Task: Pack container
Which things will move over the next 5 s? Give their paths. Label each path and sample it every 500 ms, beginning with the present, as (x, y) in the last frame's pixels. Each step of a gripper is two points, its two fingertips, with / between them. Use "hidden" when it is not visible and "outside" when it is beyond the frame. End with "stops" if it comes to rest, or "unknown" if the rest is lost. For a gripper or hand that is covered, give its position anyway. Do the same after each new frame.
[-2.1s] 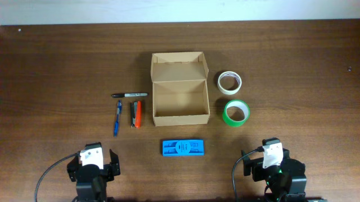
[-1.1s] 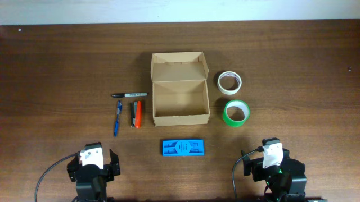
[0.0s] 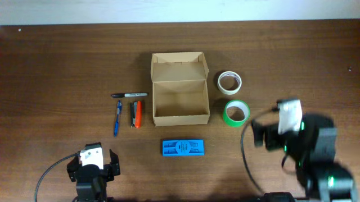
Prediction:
white tape roll: (229, 82) (229, 82) (229, 82) (229, 82) (230, 82) (230, 81) (235, 68) (200, 72) (175, 90) (172, 96) (170, 99)
robot's right gripper: (253, 122)/(283, 116) (243, 74)/(270, 73) (235, 77)/(259, 77) (234, 83)/(252, 85) (237, 81)/(250, 84) (240, 85)/(241, 85) (245, 70)/(245, 70) (196, 66)/(196, 66) (176, 82)/(176, 81) (175, 84)/(175, 83) (172, 89)/(172, 88)

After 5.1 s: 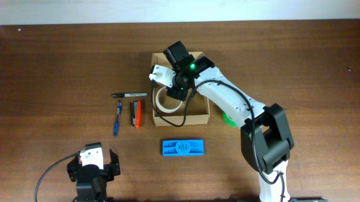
green tape roll: (236, 113) (236, 113) (236, 113) (236, 113) (236, 113) (236, 113) (236, 113) (236, 112) (229, 88) (212, 69) (200, 78)
robot's right gripper: (171, 90)/(171, 89) (170, 91)/(171, 89) (170, 91)/(170, 88) (178, 70)/(199, 47) (242, 76)/(271, 75) (238, 104)/(264, 107) (236, 111)/(256, 116) (245, 116)/(246, 116) (245, 95)/(245, 95) (216, 58)/(216, 58) (199, 65)/(199, 65)

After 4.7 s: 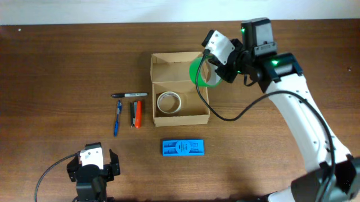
green tape roll: (205, 72) (196, 83) (192, 91) (189, 98) (189, 100) stops
robot's right gripper: (210, 59)/(211, 59) (193, 71)/(193, 71) (193, 80)/(193, 80) (188, 90)/(188, 89) (190, 89)/(190, 89) (190, 94)/(190, 94) (190, 97)/(191, 91) (183, 96)/(185, 81) (184, 100)/(187, 79) (195, 139)/(198, 119) (188, 173)/(189, 153)

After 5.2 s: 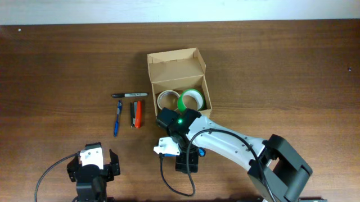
blue whiteboard eraser: (183, 148) (183, 148) (183, 148) (183, 148) (187, 149) (176, 138) (166, 116) (166, 106) (167, 96) (167, 94) (169, 97)
robot's right gripper: (186, 173)/(188, 152) (187, 165)/(189, 142) (183, 162)/(185, 138) (181, 160)/(183, 137) (184, 155)/(185, 145) (174, 146)/(176, 135) (159, 107)/(161, 95) (164, 90)/(168, 80) (163, 96)/(169, 87) (162, 95)/(169, 87) (164, 101)/(172, 92)

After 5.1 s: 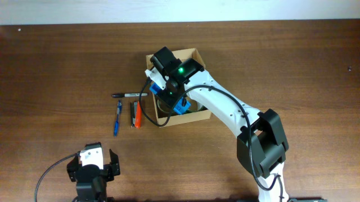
white tape roll: (169, 102) (169, 102) (170, 102) (173, 103) (174, 103) stops
green tape roll: (191, 101) (191, 101) (192, 101) (195, 102) (197, 102) (198, 102) (199, 102) stops
blue whiteboard eraser: (170, 98) (171, 99) (173, 99) (177, 100) (179, 99) (181, 99) (181, 100) stops
cardboard box: (179, 88) (179, 88) (180, 88) (183, 88) (185, 88) (186, 88) stops
robot's right gripper: (164, 102)/(173, 91) (164, 102)/(173, 92) (169, 102)/(176, 94) (173, 102)/(180, 93) (175, 101)/(183, 93) (173, 105)/(188, 89) (178, 101)/(185, 94) (175, 109)/(191, 91) (174, 105)/(191, 86) (168, 101)/(188, 78) (191, 110)/(214, 84)

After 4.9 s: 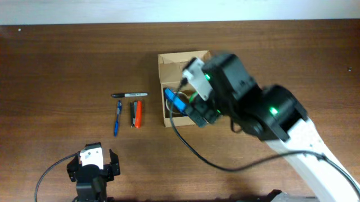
robot's left gripper: (80, 157)/(110, 152) (80, 157)/(110, 152) (80, 157)/(110, 152) (80, 157)/(110, 152) (80, 157)/(110, 152) (82, 154)/(113, 150) (94, 113)/(125, 114) (111, 104)/(137, 104) (124, 109)/(148, 108) (125, 119)/(148, 114) (135, 118)/(141, 116)
robot's right gripper: (186, 107)/(209, 80) (217, 128)/(245, 107) (229, 147)/(257, 129) (230, 149)/(258, 131) stops

